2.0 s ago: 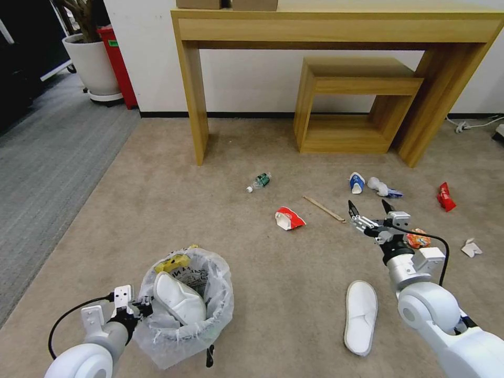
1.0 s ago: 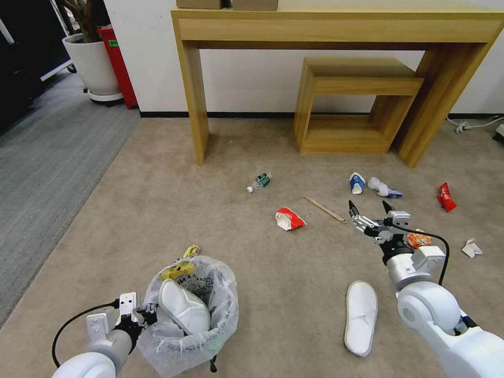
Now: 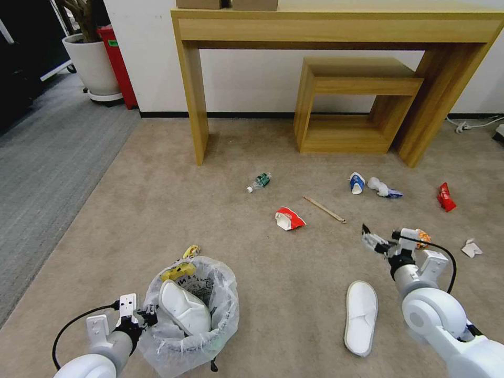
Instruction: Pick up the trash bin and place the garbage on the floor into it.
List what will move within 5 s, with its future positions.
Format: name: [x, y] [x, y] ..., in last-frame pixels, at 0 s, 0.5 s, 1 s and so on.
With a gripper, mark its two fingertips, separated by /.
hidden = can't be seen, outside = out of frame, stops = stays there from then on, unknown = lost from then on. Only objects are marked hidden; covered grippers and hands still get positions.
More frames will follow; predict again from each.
white slipper: [361, 317] [361, 317] [361, 317] [361, 317] [361, 317] [361, 317] [361, 317] [358, 315] [343, 254] [304, 199] [280, 195]
robot's right gripper: [398, 238]/[365, 230] [409, 277]/[374, 266] [417, 315]/[382, 303] [399, 316]/[367, 310] [385, 310]/[357, 306] [379, 310]/[354, 307] [365, 310]/[356, 309] [360, 304]/[360, 304] [345, 241]/[345, 241] [305, 182]/[305, 182] [291, 184]/[291, 185]

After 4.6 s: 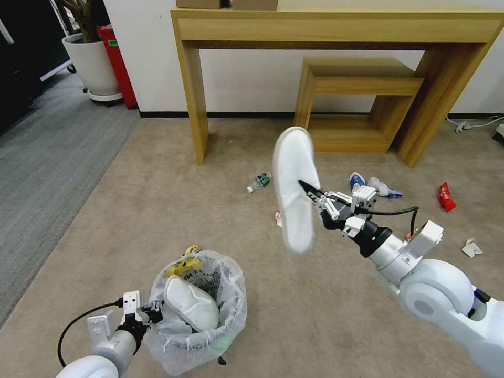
white slipper: [296, 188] [276, 197] [255, 206] [229, 224] [194, 254] [186, 271] [186, 282] [187, 292] [187, 294] [185, 296] [184, 299]
robot's left gripper: [165, 297]/[165, 297] [164, 298]/[164, 298] [164, 301]/[164, 301] [163, 301]/[163, 301] [164, 300]/[164, 300] [163, 301]/[164, 301] [163, 302]/[163, 302] [162, 299]/[162, 299] [160, 302]/[161, 302] stops
robot's right gripper: [299, 183]/[299, 183] [292, 184]/[292, 184] [270, 194]/[270, 194] [231, 219]/[231, 220] [198, 249]/[198, 249] [190, 261]/[190, 261] [183, 278]/[183, 279] [193, 273]/[189, 284] [212, 248]/[197, 276] [283, 197]/[260, 219] [319, 186]/[293, 204]

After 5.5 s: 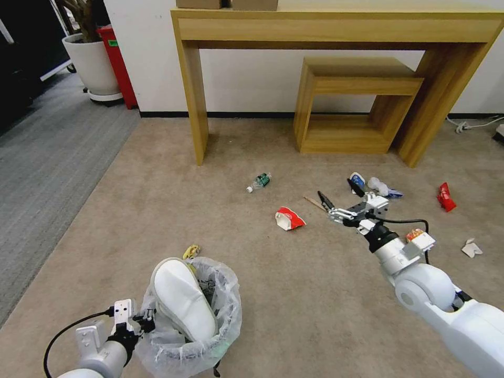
yellow snack wrapper: [191, 253] [191, 253] [202, 251] [216, 249] [237, 247] [257, 245] [261, 245] [264, 248] [265, 263] [267, 281] [267, 290]
robot's right gripper: [347, 181]/[318, 194] [365, 186]/[333, 193] [367, 189]/[334, 196] [367, 191]/[335, 197] [367, 190]/[334, 197] [366, 191]/[333, 197] [367, 191]/[334, 197] [366, 194]/[334, 201] stops

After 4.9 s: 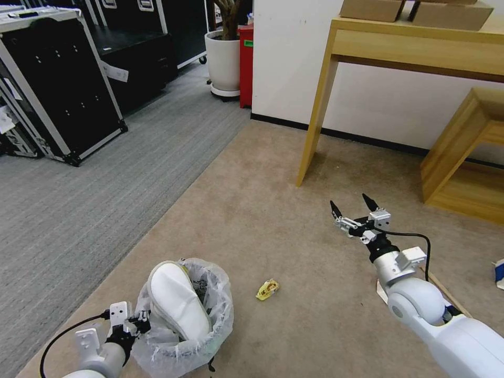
trash bin with plastic liner: [183, 318] [182, 318] [183, 317] [184, 316] [184, 316] [184, 317] [187, 318] [190, 319] [189, 316] [191, 305] [192, 296]
white slipper: [179, 301] [178, 301] [178, 299] [178, 298] [178, 298] [179, 300] [183, 301] [185, 302] [184, 298] [185, 288] [186, 279]
yellow snack wrapper: [267, 290] [268, 291] [268, 291] [268, 292] [268, 292] [268, 291] [268, 291] [265, 290] [276, 272] [247, 228] [222, 197]
robot's left gripper: [151, 306]/[151, 306] [150, 307]/[150, 307] [151, 306]/[151, 306] [152, 306]/[153, 306] [151, 310]/[151, 310] [152, 311]/[152, 311] [155, 311]/[156, 310] [158, 309]/[158, 309] [157, 305]/[157, 305] [158, 295]/[159, 295] [160, 284]/[160, 284]
robot's right gripper: [363, 196]/[331, 203] [345, 215]/[316, 215] [322, 274]/[294, 266] [297, 298]/[271, 285] [285, 304]/[261, 292] [277, 297]/[255, 287] [275, 295]/[259, 288] [268, 292]/[265, 290] [280, 273]/[280, 273] [268, 202]/[268, 202] [220, 202]/[220, 202]

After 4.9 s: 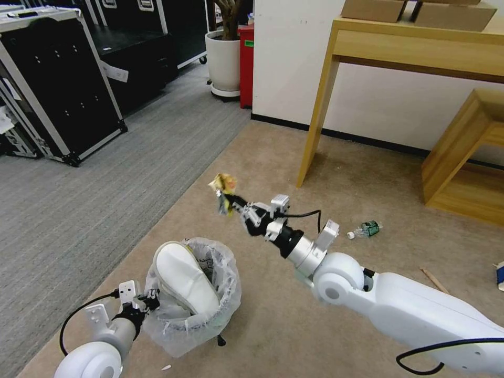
trash bin with plastic liner: [192, 297] [192, 294] [193, 291] [193, 289] [193, 286] [194, 285] [194, 287] stops
white slipper: [186, 280] [186, 277] [187, 274] stops
yellow snack wrapper: [224, 192] [215, 216] [206, 239] [195, 261] [181, 272] [183, 271] [185, 270] [195, 284] [202, 294] stops
robot's left gripper: [160, 286]/[160, 286] [161, 281]/[161, 281] [162, 279]/[162, 279] [162, 278]/[163, 277] [161, 276]/[162, 276] [162, 275]/[163, 275] [162, 276]/[163, 276] stops
robot's right gripper: [226, 195]/[226, 195] [222, 217]/[222, 217] [214, 243]/[214, 243] [197, 266]/[197, 266] [185, 274]/[185, 275] [188, 271]/[188, 272] [188, 267]/[188, 267] [194, 261]/[185, 273] [202, 254]/[182, 282] [205, 245]/[183, 273] [224, 191]/[197, 208]

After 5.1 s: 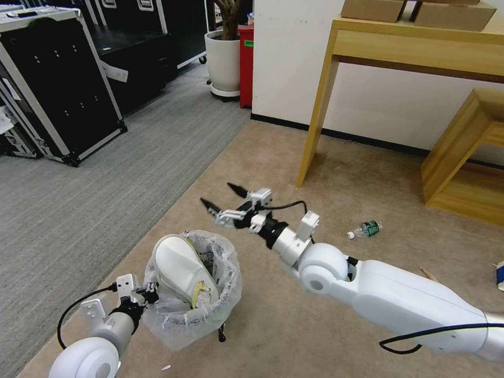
trash bin with plastic liner: [192, 290] [191, 288] [191, 290] [189, 291] [186, 291] [184, 292] [184, 291] [182, 291] stops
white slipper: [185, 272] [184, 271] [184, 272] [182, 273] [179, 274] [177, 275] [177, 274] [175, 273] stops
yellow snack wrapper: [202, 295] [201, 294] [201, 295] [198, 296] [196, 297] [194, 298] [193, 297] [191, 296] stops
robot's left gripper: [159, 278]/[160, 278] [158, 277]/[158, 277] [158, 278]/[158, 278] [154, 278]/[155, 277] [151, 280]/[152, 280] [151, 281]/[151, 280] [150, 280]/[150, 280] [148, 280]/[148, 280] [145, 281]/[145, 281] stops
robot's right gripper: [232, 184]/[205, 198] [292, 152]/[265, 155] [339, 150]/[309, 149] [370, 164]/[338, 162] [383, 175]/[348, 172] [383, 178]/[348, 175] [376, 179]/[342, 176] [372, 179]/[338, 177] [366, 181]/[333, 180] [364, 183]/[331, 182] [363, 184]/[330, 183]

